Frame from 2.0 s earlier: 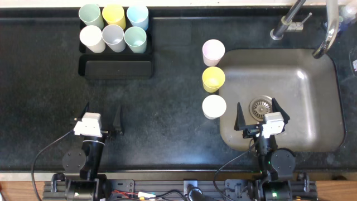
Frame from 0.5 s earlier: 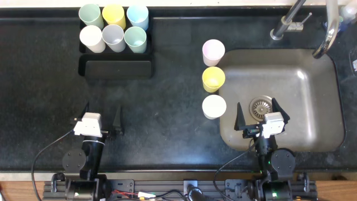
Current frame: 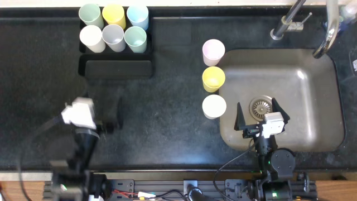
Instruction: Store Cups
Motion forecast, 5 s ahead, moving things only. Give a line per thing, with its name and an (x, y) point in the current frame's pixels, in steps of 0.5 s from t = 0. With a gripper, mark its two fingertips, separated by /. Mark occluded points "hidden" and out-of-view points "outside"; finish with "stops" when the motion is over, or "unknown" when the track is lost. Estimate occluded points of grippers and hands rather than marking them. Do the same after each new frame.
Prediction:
pink cup: (213, 52) (213, 52) (213, 52) (213, 52) (213, 52) (196, 41) (138, 39) (87, 48) (85, 59) (87, 61) (88, 62)
left gripper: (87, 91)/(121, 96) (152, 14)/(184, 4) (193, 45)/(215, 37) (191, 53)/(213, 46) (193, 56)/(211, 51) (183, 44)/(191, 41) (131, 44)/(134, 41) (81, 52)/(84, 48) (78, 60)/(81, 57) (80, 62)/(83, 59) (73, 73)/(89, 57)

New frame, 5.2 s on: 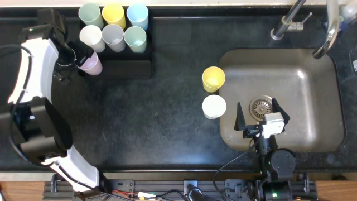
yellow cup: (213, 79) (213, 79) (213, 79) (213, 79) (210, 76) (162, 56) (124, 50) (109, 52) (110, 59) stops
left gripper: (69, 80)/(92, 55) (173, 74)/(195, 56) (194, 90)/(218, 80) (197, 91)/(215, 84) (202, 83)/(206, 81) (153, 63)/(157, 60) (116, 57)/(119, 53) (102, 58)/(105, 55) (102, 65)/(107, 59) (89, 84)/(103, 70) (67, 111)/(93, 85)

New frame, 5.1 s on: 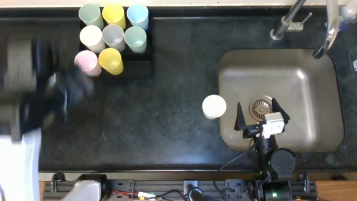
left gripper: (63, 116)/(91, 88) (68, 98)/(102, 91) (75, 98)/(109, 96) (82, 101)/(115, 101) (85, 102)/(117, 103) stops
right gripper: (239, 102)/(273, 98) (239, 102)/(273, 98) (239, 102)/(273, 98) (239, 102)/(273, 98) (239, 102)/(273, 98) (240, 103)/(275, 98) (235, 104)/(268, 96) (226, 105)/(253, 90) (217, 104)/(241, 87) (215, 104)/(235, 89) (219, 103)/(223, 99)

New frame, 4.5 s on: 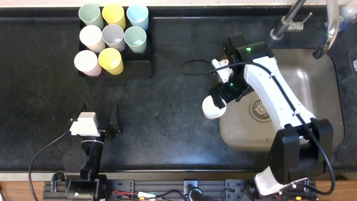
white cup: (214, 107) (214, 107) (203, 74) (159, 48) (136, 46) (139, 55) (139, 59) (139, 60) (139, 62) (136, 61) (136, 61)
right gripper: (215, 104)/(235, 89) (219, 103)/(223, 99) (210, 72)/(214, 69) (168, 49)/(172, 46) (142, 47)/(146, 44) (143, 55)/(147, 51) (143, 58)/(147, 55) (143, 60)/(147, 56) (143, 61)/(147, 58) (139, 63)/(156, 52) (136, 54)/(160, 40)

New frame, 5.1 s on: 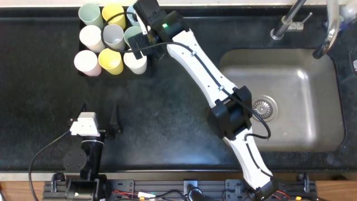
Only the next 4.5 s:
right gripper: (136, 51)/(160, 37) (190, 76)/(218, 64) (245, 100)/(277, 90) (247, 117)/(282, 117) (255, 97)/(289, 101) (253, 97)/(286, 101) stops

